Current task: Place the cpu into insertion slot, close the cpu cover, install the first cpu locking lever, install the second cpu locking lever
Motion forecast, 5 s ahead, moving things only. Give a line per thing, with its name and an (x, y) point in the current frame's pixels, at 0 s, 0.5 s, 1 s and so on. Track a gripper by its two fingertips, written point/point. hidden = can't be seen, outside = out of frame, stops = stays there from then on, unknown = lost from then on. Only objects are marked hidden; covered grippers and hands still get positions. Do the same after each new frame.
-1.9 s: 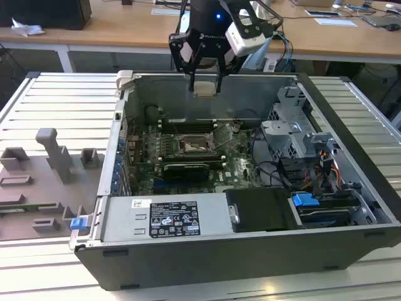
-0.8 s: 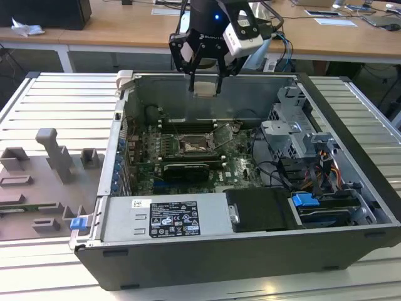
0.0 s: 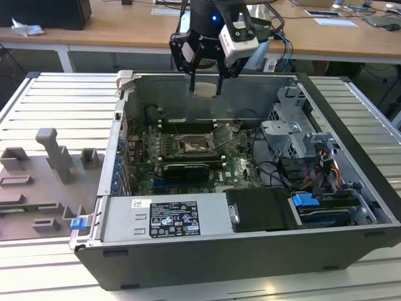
gripper: (217, 103)/(194, 100) (217, 103)/(195, 100) (218, 104)/(195, 100) (218, 105)/(196, 100) (219, 106)/(198, 100) (219, 107)/(199, 100) (219, 108)/(199, 100) (219, 108)/(200, 100) stops

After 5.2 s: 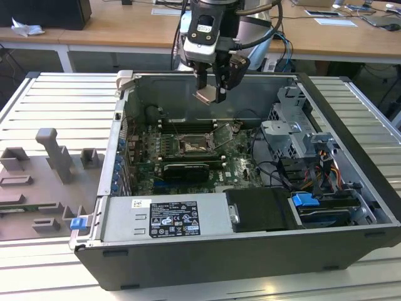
silver square CPU: (207, 95) (207, 95) (207, 96) (208, 96) (208, 97) (209, 98) (210, 100) (210, 102) (211, 104) (211, 108) (210, 112)
gripper: (220, 111)/(203, 100) (220, 112)/(204, 100) (220, 113)/(205, 101) (220, 113)/(206, 101) (219, 115)/(207, 101) (219, 116)/(209, 103) (218, 118)/(209, 104) (217, 120)/(210, 105) (216, 122)/(211, 107) (215, 124)/(213, 110) (213, 129)/(213, 114)

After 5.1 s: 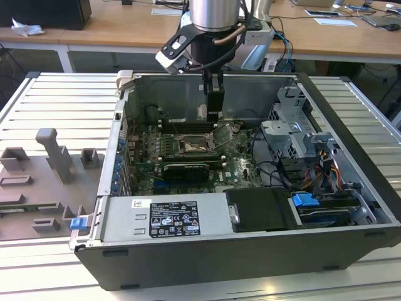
silver square CPU: (210, 112) (208, 116) (205, 119) (203, 123) (201, 127) (199, 129) (198, 132) (197, 135) (196, 136) stops
gripper: (213, 130)/(212, 115) (214, 133)/(210, 119) (214, 136)/(209, 121) (209, 141)/(204, 126) (206, 145)/(202, 130) (203, 148)/(199, 133) (202, 150)/(199, 136) (201, 152)/(198, 138) (200, 153)/(197, 139) (198, 154)/(196, 140) (197, 156)/(196, 142)

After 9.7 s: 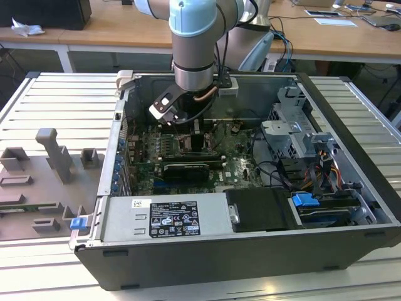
gripper: (198, 161)/(196, 146) (198, 160)/(196, 144) (197, 156)/(196, 145) (197, 150)/(197, 150) (197, 150)/(197, 150) (197, 149)/(197, 149) (197, 146)/(197, 146) (197, 142)/(197, 142) (197, 134)/(197, 134) (203, 133)/(203, 133) (205, 132)/(205, 131)

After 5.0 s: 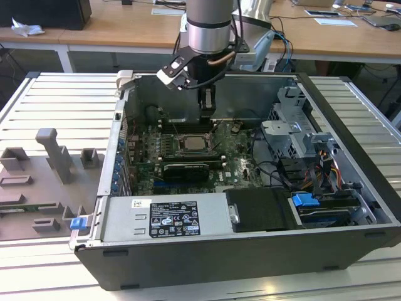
metal CPU socket cover: (218, 134) (218, 134) (218, 134) (218, 134) (218, 134) (218, 134) (217, 134) (213, 134) (207, 136) (196, 142) (196, 143)
gripper: (205, 132)/(205, 131) (215, 131)/(215, 131) (222, 131)/(222, 131) (225, 131)/(225, 131) (230, 131)/(230, 131) (234, 133)/(234, 132) (234, 135)/(234, 135) (229, 136)/(229, 136) (220, 137)/(220, 137) (215, 138)/(215, 138) (211, 141)/(211, 140)

